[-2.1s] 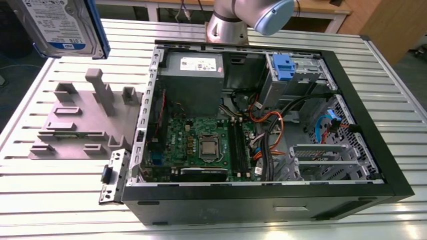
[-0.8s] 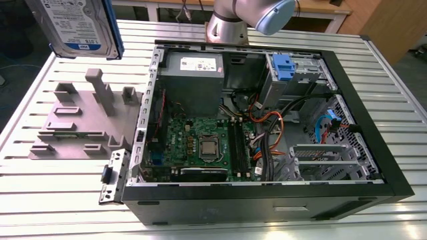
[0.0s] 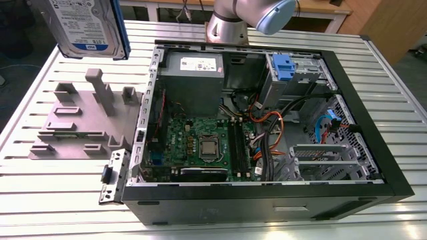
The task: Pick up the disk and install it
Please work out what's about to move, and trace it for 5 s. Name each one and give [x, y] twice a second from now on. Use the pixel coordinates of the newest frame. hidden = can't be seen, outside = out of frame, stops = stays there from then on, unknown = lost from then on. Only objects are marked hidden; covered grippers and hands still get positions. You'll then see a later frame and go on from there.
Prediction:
hard disk in blue caddy: [83, 24] [84, 24] [86, 24] [86, 25] [86, 27] [86, 28] [89, 29] [91, 29] [93, 29] stops

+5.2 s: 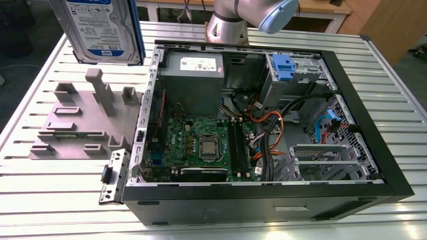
hard disk in blue caddy: [97, 29] [98, 29] [99, 29] [100, 29] [101, 29] [102, 29] [103, 29] [104, 29] [106, 29] stops

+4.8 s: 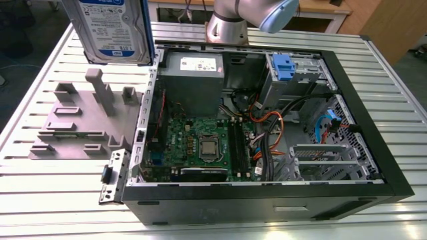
hard disk in blue caddy: [108, 29] [110, 30] [112, 30] [113, 30] [115, 30] [116, 30] [118, 30] [119, 30] [121, 30] stops

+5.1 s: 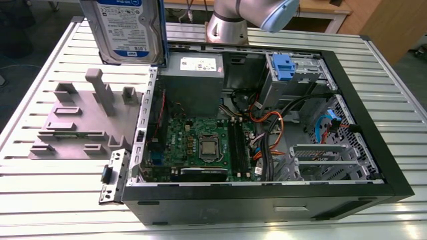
hard disk in blue caddy: [124, 30] [125, 30] [126, 30] [127, 30] [129, 30] [131, 30] [132, 30] [133, 30] stops

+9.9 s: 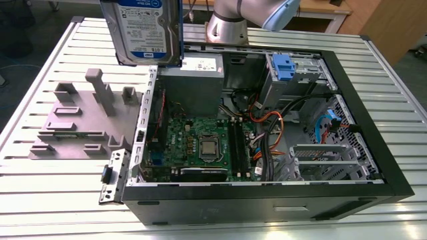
hard disk in blue caddy: [143, 31] [143, 31] [143, 32] [143, 32] [145, 32] [147, 32] [150, 32] [153, 32] [157, 33] stops

